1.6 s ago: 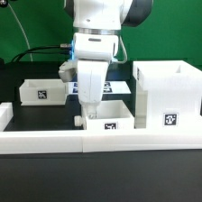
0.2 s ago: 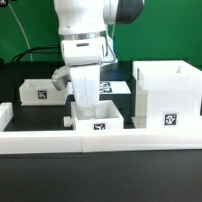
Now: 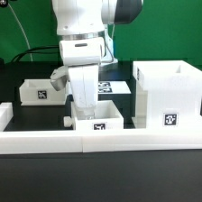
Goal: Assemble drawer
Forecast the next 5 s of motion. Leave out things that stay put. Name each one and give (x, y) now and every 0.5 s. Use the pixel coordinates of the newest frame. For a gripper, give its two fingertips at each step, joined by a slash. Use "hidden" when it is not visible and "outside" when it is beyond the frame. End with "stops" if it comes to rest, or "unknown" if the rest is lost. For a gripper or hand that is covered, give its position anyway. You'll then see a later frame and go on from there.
white drawer with knob: (96, 121) (93, 120) (95, 118) (103, 117) (106, 117) (114, 116) (116, 116) (121, 116) (123, 116) (126, 116) (129, 116)
gripper: (89, 121)/(89, 112) (89, 117)/(89, 116) (95, 115)/(95, 114) (104, 113)/(104, 113) (105, 113)/(105, 113) (112, 112)/(112, 112) (113, 112)/(113, 112) (118, 112)/(118, 112) (119, 113)/(119, 113) (122, 113)/(121, 113) (123, 113)/(123, 113)

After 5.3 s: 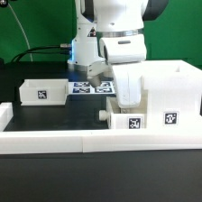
white drawer with knob: (131, 116) (131, 117) (131, 117) (131, 117) (131, 117) (139, 117) (149, 116) (159, 116) stops
gripper: (124, 113)/(124, 113) (126, 108)/(123, 101) (111, 96)/(108, 87) (99, 99)/(98, 90) (76, 112)/(75, 102) (97, 118)/(93, 106) (114, 117)/(110, 105) (121, 118)/(118, 105) (95, 112)/(97, 100) (69, 99)/(75, 88) (67, 99)/(78, 88)

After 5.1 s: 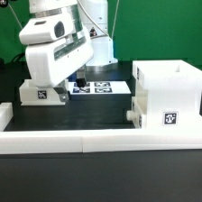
white drawer with knob: (44, 92) (44, 92) (44, 92) (44, 92) (44, 92) (44, 92) (44, 92) (44, 92) (40, 92) (41, 91) (49, 87)
gripper: (66, 99)/(79, 88) (43, 92)/(67, 84) (35, 84)/(63, 79) (35, 84)/(64, 80) (44, 84)/(71, 82) (46, 85)/(72, 83) (48, 92)/(74, 91) (48, 95)/(73, 94) (58, 94)/(62, 94) (60, 94)/(61, 94) (70, 87)/(71, 87)

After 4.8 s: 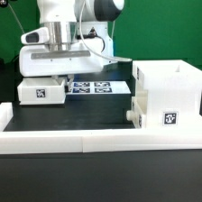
white drawer with knob: (42, 91) (59, 82) (84, 83) (86, 85) (92, 84) (100, 85) (104, 85) (106, 87) (108, 89) (109, 91) (111, 92)
gripper: (64, 91)/(65, 91) (81, 83)/(83, 83) (103, 83)/(105, 83) (103, 84)/(105, 84) (107, 82)/(108, 82) (107, 84)/(108, 83) (104, 85)/(104, 84) (103, 86)/(103, 85) (105, 90)/(105, 89) (107, 91)/(107, 91) (108, 92)/(108, 91)

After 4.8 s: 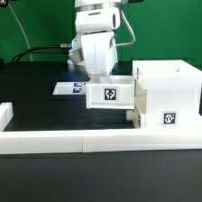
white drawer with knob: (110, 92) (112, 93) (115, 93) (116, 94) (117, 95) (119, 96) (119, 96) (121, 98) stops
gripper: (107, 91)/(107, 91) (108, 92)/(108, 92) (107, 92)/(107, 92) (106, 92)/(106, 91) (105, 92)/(105, 91) (107, 93)/(107, 92) (108, 93)/(107, 92) (109, 94)/(109, 93) stops

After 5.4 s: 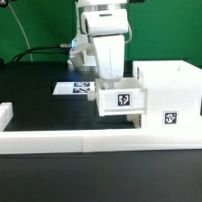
white drawer with knob: (122, 96) (122, 96) (123, 97) (124, 97) (125, 97) (126, 97) (125, 97) (124, 98) (124, 98) (124, 98) (126, 98)
gripper: (108, 95)/(108, 95) (109, 95)/(109, 95) (112, 95)/(112, 95) (112, 95)/(112, 95) (112, 96)/(112, 95) (115, 96)/(115, 95) (114, 96)/(114, 96) (113, 86)/(111, 82) (98, 78)/(96, 74) (73, 87)/(72, 81) (78, 98)/(75, 90)

